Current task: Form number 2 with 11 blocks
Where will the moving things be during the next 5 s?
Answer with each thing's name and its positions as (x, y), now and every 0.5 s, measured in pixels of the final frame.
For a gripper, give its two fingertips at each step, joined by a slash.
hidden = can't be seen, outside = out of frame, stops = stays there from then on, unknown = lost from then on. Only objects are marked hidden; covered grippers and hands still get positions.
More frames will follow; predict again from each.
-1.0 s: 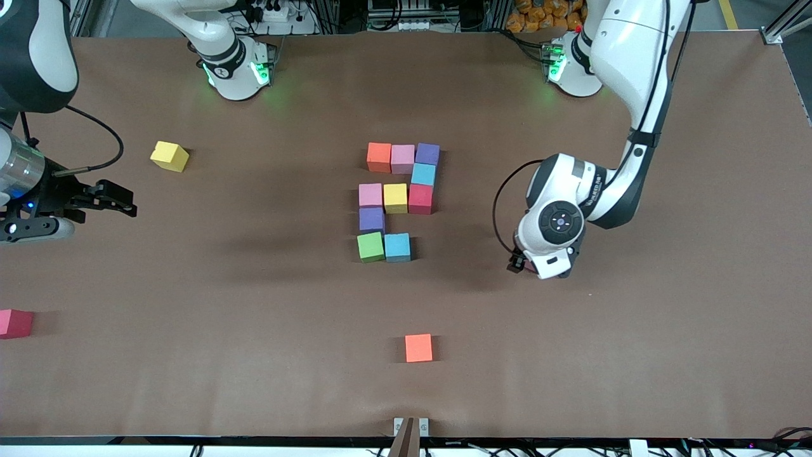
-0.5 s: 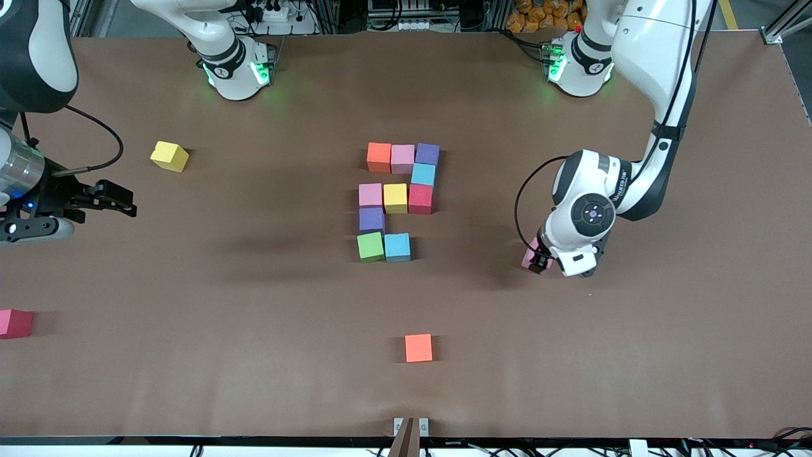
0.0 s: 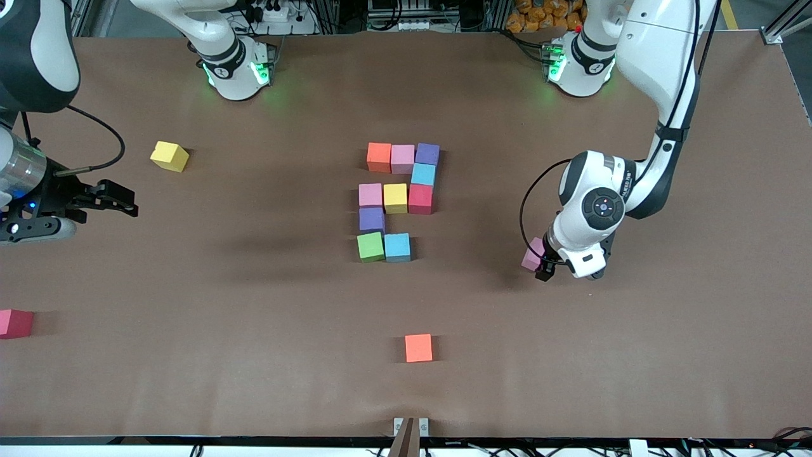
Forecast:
pink block: (538, 255) (538, 255) (539, 255) (519, 253) (483, 250) (454, 249) (432, 249) (428, 249) stops
robot's left gripper: (540, 272)/(549, 240) (536, 267)/(547, 238) (538, 266)/(546, 245) (527, 272)/(532, 250) (475, 257)/(478, 235) (446, 260)/(447, 238) (427, 260)/(428, 238) (424, 261)/(424, 239) stops

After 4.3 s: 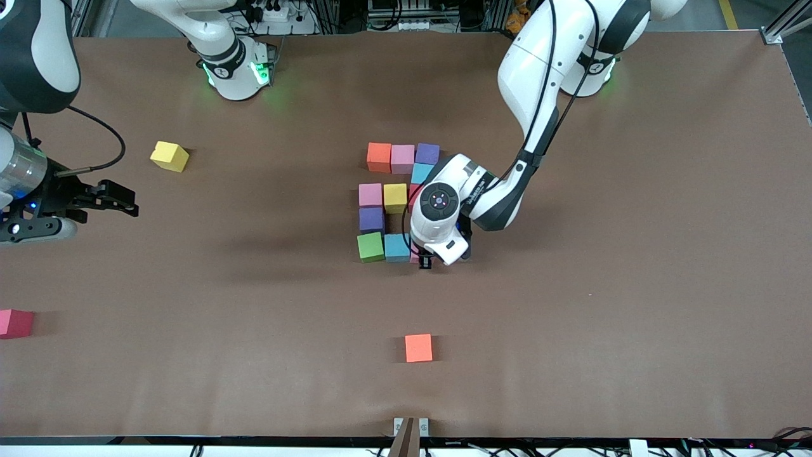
robot's left gripper: (422, 261)/(423, 240) (422, 265)/(422, 234) (421, 266)/(421, 234) (423, 266)/(424, 233) (432, 268)/(433, 234) (490, 292)/(495, 255) (587, 313)/(598, 274) (626, 278)/(655, 247) (641, 218)/(678, 195) (665, 187)/(710, 172) (689, 168)/(742, 160)

